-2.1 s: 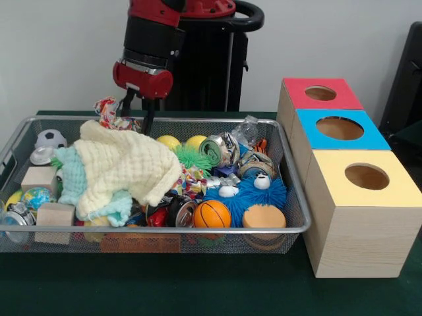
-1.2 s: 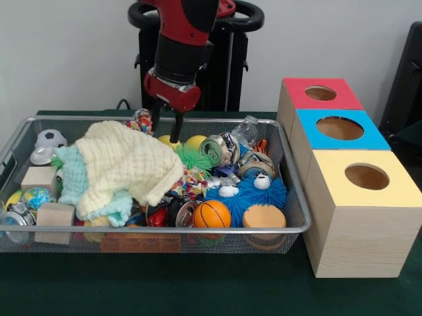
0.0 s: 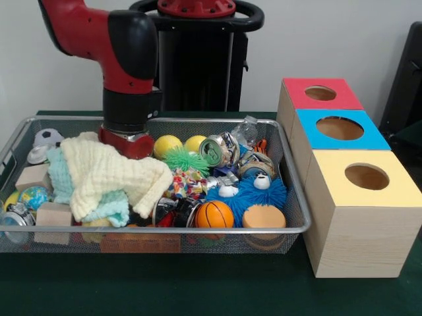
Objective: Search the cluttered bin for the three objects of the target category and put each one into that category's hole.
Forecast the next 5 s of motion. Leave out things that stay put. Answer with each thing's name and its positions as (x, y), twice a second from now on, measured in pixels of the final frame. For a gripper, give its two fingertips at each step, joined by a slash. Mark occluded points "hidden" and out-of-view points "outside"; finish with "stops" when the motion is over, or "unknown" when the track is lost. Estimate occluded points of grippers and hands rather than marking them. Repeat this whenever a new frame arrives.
pale yellow cloth: (111, 175) (111, 175) (111, 175) (117, 175) (117, 175) (117, 175) (115, 173) (105, 170) (102, 169) (101, 169) (78, 169)
gripper: (129, 190)/(115, 182) (133, 191)/(118, 185) (135, 186)/(120, 181) (151, 190)/(134, 185) (150, 191)/(133, 186) (148, 190)/(131, 184) (152, 171)/(135, 164) (119, 155)/(104, 148) (114, 154)/(99, 147) (114, 154)/(99, 147) (85, 154)/(72, 148)

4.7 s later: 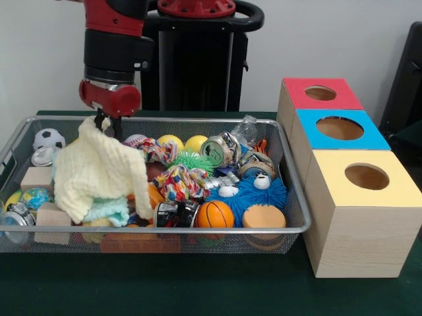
pale yellow cloth: (99, 169) (65, 169) (41, 180) (37, 181) stops
light teal cloth: (87, 188) (94, 190) (96, 189) (100, 188) (111, 187) (118, 186) (115, 184) (116, 181) (113, 180) (108, 177) (99, 164)
multicolored fabric scrunchie: (154, 152) (154, 152) (154, 152) (154, 152) (155, 152) (156, 150) (155, 146) (153, 142) (150, 140) (145, 139) (145, 141)
gripper: (110, 155)/(96, 148) (60, 152)/(50, 146) (30, 148)/(24, 144) (60, 157)/(50, 153) (152, 178)/(135, 173) (162, 179)/(145, 174) (147, 173)/(131, 168) (152, 163)/(137, 158) (136, 154)/(134, 153) (113, 150)/(113, 150) (97, 131)/(97, 131)

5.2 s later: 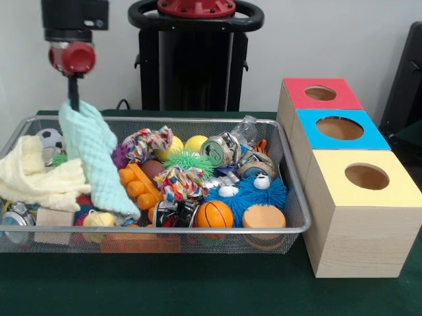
light teal cloth: (94, 156) (43, 113) (37, 114) (40, 125) (39, 141) (38, 144) stops
multicolored fabric scrunchie: (147, 143) (152, 145) (152, 145) (152, 145) (152, 145) (152, 145) (152, 145) (152, 145) (153, 146) (153, 146) (157, 143)
gripper: (73, 112)/(73, 112) (24, 66)/(24, 66) (7, 70)/(7, 70) (24, 77)/(23, 76) (41, 79)/(31, 77) (51, 86)/(39, 83) (136, 136)/(117, 132) (152, 174)/(134, 168) (127, 176)/(111, 169) (133, 171)/(117, 164) (159, 163)/(142, 157)

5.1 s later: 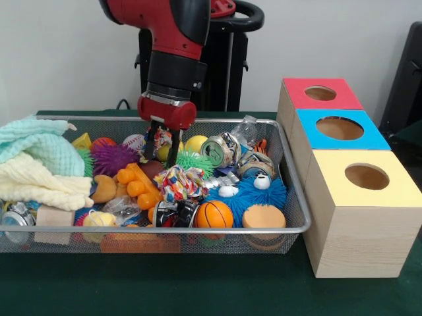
multicolored fabric scrunchie: (158, 142) (157, 146) (155, 147) (152, 147) (150, 146) (151, 145) (151, 145) (153, 144) (156, 142) (157, 141) (160, 135)
gripper: (164, 163)/(147, 157) (168, 170)/(150, 165) (162, 170)/(144, 165) (161, 169)/(143, 165) (154, 168)/(137, 163) (156, 166)/(139, 161) (157, 165)/(140, 160) (157, 165)/(140, 160) (152, 163)/(146, 161) (151, 163)/(146, 162) (154, 155)/(150, 154)

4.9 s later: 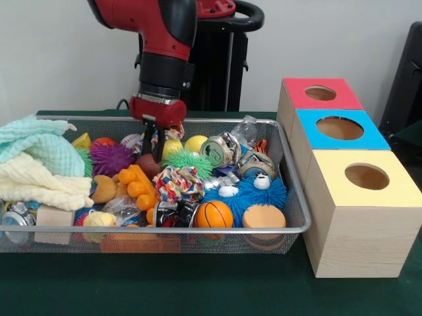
multicolored fabric scrunchie: (158, 138) (167, 131) (167, 140) (166, 140) (166, 140) (166, 140) (166, 140) (166, 140) (168, 140) (171, 138) (171, 136)
gripper: (152, 158)/(147, 157) (169, 138)/(169, 138) (168, 140)/(168, 140) (119, 133)/(119, 133) (42, 119)/(40, 117) (53, 124)/(47, 119) (103, 142)/(91, 137) (129, 175)/(117, 169) (137, 184)/(124, 178) (153, 176)/(138, 172) (147, 166)/(133, 164)

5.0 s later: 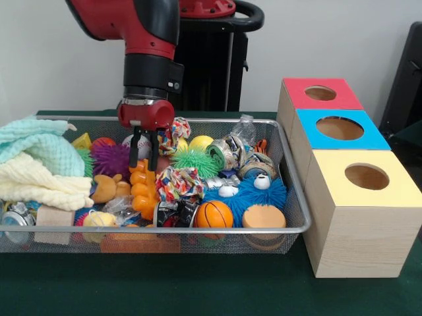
multicolored fabric scrunchie: (171, 136) (166, 135) (160, 137) (158, 138) (156, 138) (155, 139) stops
gripper: (150, 169)/(135, 166) (141, 160)/(128, 158) (144, 160)/(132, 159) (146, 154)/(134, 154) (149, 130)/(137, 130) (156, 134)/(144, 134) (151, 148)/(140, 147) (139, 144)/(129, 143) (132, 146)/(122, 142) (131, 151)/(120, 142) (94, 156)/(84, 145)

